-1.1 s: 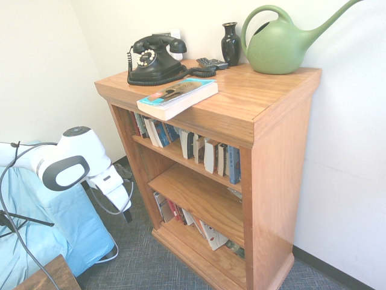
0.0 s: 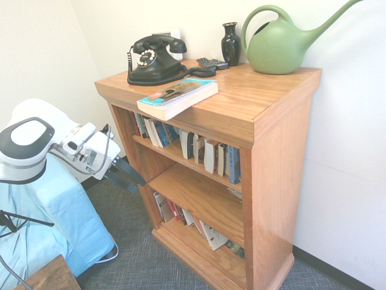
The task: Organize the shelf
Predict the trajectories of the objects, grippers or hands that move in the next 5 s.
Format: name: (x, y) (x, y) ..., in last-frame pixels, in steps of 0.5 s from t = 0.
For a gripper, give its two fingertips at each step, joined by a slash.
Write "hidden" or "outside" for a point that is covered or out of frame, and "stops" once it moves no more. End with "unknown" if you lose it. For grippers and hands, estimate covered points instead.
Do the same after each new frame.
blue and gold paperback book: (178, 97) (178, 97) (178, 97) (178, 97) (178, 97) (178, 97) (178, 97) (178, 97) (176, 95) (160, 94) (125, 116)
gripper: (145, 186)/(136, 191) (133, 132)/(136, 153) (133, 110)/(140, 135) (141, 96)/(149, 121) (152, 96)/(159, 120) (162, 90)/(168, 114) (166, 91)/(171, 112) (167, 94)/(170, 106) (168, 97)/(169, 101) (154, 89)/(155, 94) (116, 112)/(117, 115)

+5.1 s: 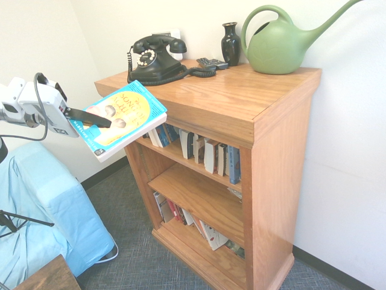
blue and gold paperback book: (118, 121) (113, 143) (128, 156) (141, 154) (150, 150) (157, 147) (162, 143) (164, 138) stops
gripper: (111, 120)/(112, 123) (106, 145)/(106, 147) (120, 159)/(119, 159) (134, 157)/(133, 158) (144, 154)/(142, 154) (153, 149)/(151, 149) (156, 142)/(154, 142) (160, 137)/(157, 137) (161, 137)/(159, 136) (162, 137)/(159, 136) (154, 143)/(146, 142)

